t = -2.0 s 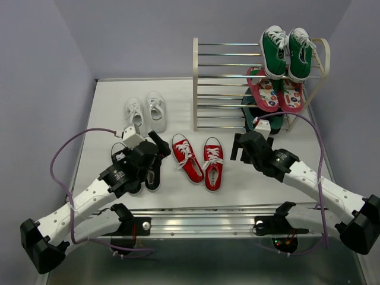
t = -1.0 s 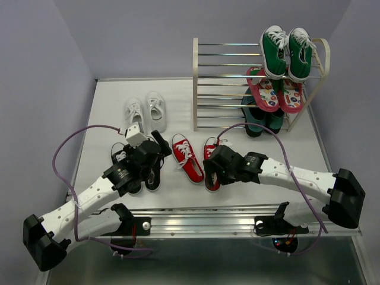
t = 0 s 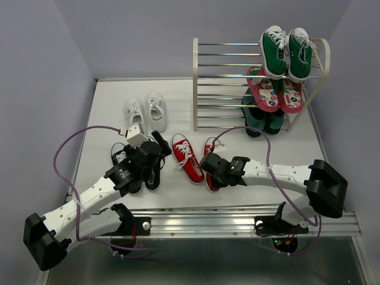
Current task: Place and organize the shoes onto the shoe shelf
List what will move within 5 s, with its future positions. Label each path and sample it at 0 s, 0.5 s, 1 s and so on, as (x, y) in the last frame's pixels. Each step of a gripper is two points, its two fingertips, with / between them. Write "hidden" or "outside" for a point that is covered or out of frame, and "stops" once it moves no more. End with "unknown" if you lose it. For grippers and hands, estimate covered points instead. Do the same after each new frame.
red sneaker: (213, 164) (218, 162) (228, 151) (232, 137) (230, 125) (229, 113) (233, 110) stops
robot's right gripper: (214, 183)/(216, 182) (224, 179)/(224, 179) (232, 171)/(232, 171) (234, 158)/(234, 157) (231, 143)/(231, 143) (231, 130)/(232, 130) (234, 127)/(235, 127) (232, 125)/(238, 124) (224, 121)/(243, 121) (201, 149)/(220, 141) (191, 180)/(208, 168)

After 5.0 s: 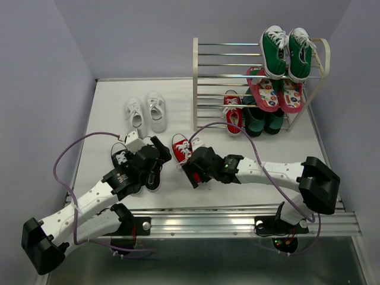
red sneaker: (188, 159) (188, 159) (187, 159) (198, 157) (208, 153) (214, 147) (214, 130) (211, 115) (211, 109) stops
robot's right gripper: (191, 180)/(208, 168) (193, 178)/(203, 171) (197, 173)/(198, 173) (209, 172)/(210, 171) (218, 169)/(219, 169) (222, 164)/(223, 164) (219, 147)/(220, 147) (214, 130)/(214, 130) (213, 125)/(214, 125) (213, 125)/(213, 125) (211, 120)/(215, 121)

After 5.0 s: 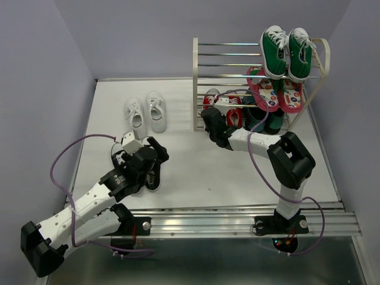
black sneaker: (151, 164) (151, 164) (151, 164) (152, 164) (156, 163) (179, 164) (202, 158) stops
robot's left gripper: (147, 158)/(165, 149) (146, 160)/(163, 150) (143, 166)/(160, 155) (140, 169)/(156, 158) (152, 162)/(152, 162) (177, 162)/(177, 162) (198, 156)/(203, 154) (190, 156)/(208, 148) (145, 156)/(160, 143) (137, 160)/(153, 147) (137, 161)/(153, 147)
robot's right gripper: (211, 121)/(215, 122) (206, 118)/(219, 120) (204, 120)/(223, 122) (209, 137)/(228, 137) (213, 138)/(233, 139) (219, 140)/(239, 141) (221, 143)/(241, 143) (214, 156)/(233, 152) (198, 174)/(216, 166) (198, 174)/(214, 168) (205, 172)/(211, 170)

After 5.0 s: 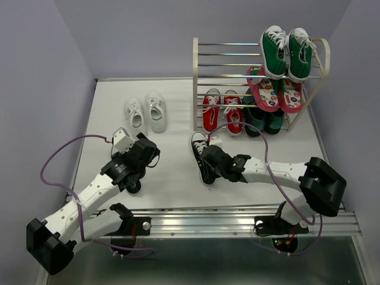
black sneaker: (203, 159) (204, 159) (217, 148) (228, 131) (236, 109) (233, 93) (236, 85) (237, 80) (236, 80) (235, 84) (235, 84)
robot's left gripper: (137, 160)/(153, 147) (137, 160)/(153, 147) (138, 158)/(154, 145) (137, 156)/(153, 143) (137, 154)/(153, 142) (137, 153)/(152, 140) (136, 152)/(152, 140) (136, 152)/(151, 140) (135, 152)/(151, 139) (135, 153)/(151, 140) (131, 162)/(146, 148)
robot's right gripper: (205, 172)/(212, 170) (211, 169)/(211, 169) (221, 158)/(221, 158) (236, 147)/(236, 147) (239, 124)/(240, 124) (236, 103)/(236, 103) (237, 98)/(238, 98) (240, 93)/(240, 93) (239, 92)/(240, 92) (233, 88)/(245, 90) (230, 86)/(253, 88)

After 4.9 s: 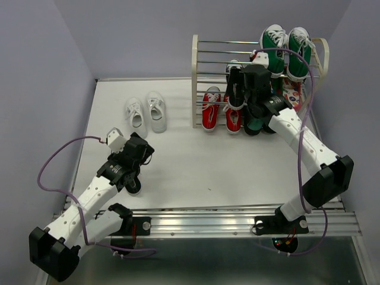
black sneaker: (126, 169) (126, 169) (127, 168) (173, 160) (191, 158) (191, 159) (191, 159) (191, 159) (191, 159) (194, 160) (203, 153)
robot's left gripper: (132, 160)/(147, 146) (124, 172)/(137, 156) (127, 165)/(127, 165) (168, 158)/(168, 158) (187, 155)/(191, 156) (177, 160)/(196, 164) (173, 172)/(189, 176) (174, 171)/(187, 173) (178, 172)/(183, 173) (183, 175)/(183, 175) (191, 170)/(191, 170)
robot's right gripper: (230, 85)/(252, 87) (227, 99)/(248, 98) (224, 109)/(244, 107) (232, 116)/(253, 115) (235, 116)/(256, 115) (235, 119)/(256, 117) (234, 120)/(255, 119) (235, 121)/(256, 120) (236, 121)/(257, 120) (239, 119)/(260, 119) (245, 117)/(267, 118)

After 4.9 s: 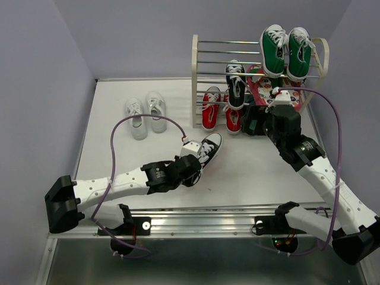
black sneaker: (202, 159) (204, 129) (206, 111) (208, 98) (212, 86) (216, 79) (216, 75) (216, 74) (213, 79) (212, 81) (211, 82)
robot's left gripper: (191, 174)/(191, 174) (193, 151)/(193, 151) (199, 133)/(199, 133) (204, 118)/(204, 118) (209, 110)/(209, 110) (214, 99)/(214, 99) (214, 94)/(214, 94) (214, 93)/(214, 93) (212, 89)/(216, 89) (208, 90)/(222, 87) (206, 107)/(230, 106)
robot's right gripper: (242, 118)/(264, 118) (254, 114)/(277, 118) (255, 115)/(278, 119) (255, 115)/(278, 119) (255, 115)/(278, 119) (255, 115)/(278, 119) (254, 116)/(277, 120) stops

